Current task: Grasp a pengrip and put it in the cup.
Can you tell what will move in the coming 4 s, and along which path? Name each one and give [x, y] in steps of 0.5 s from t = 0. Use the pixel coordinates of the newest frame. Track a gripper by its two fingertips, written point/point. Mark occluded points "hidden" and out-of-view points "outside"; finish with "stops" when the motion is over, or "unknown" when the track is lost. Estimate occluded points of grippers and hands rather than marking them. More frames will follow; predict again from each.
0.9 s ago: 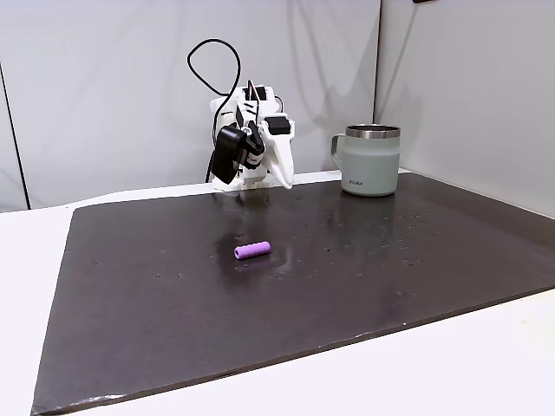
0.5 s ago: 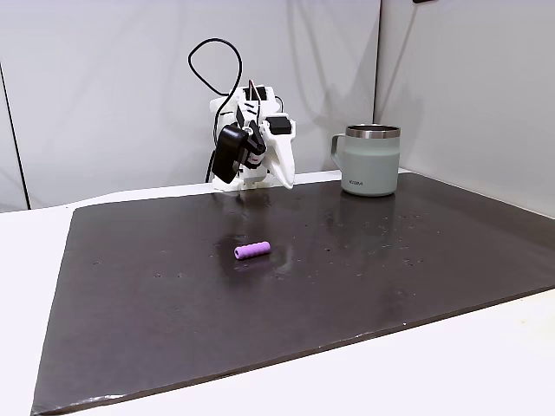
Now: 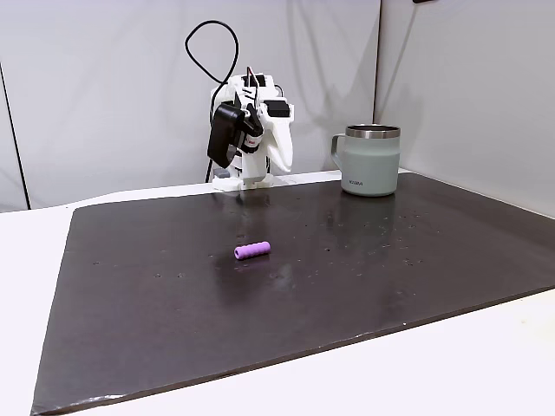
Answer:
purple pen grip: [252, 250] [252, 250] [252, 250] [252, 250] [252, 250] [261, 221] [270, 190] [326, 120] [358, 107]
white robot gripper: [289, 171]/[285, 170] [280, 191]/[276, 189] [270, 210]/[261, 208] [260, 229]/[247, 228] [254, 251]/[239, 248] [261, 223]/[251, 220] [267, 192]/[264, 188] [326, 119]/[320, 117] [363, 106]/[355, 104]

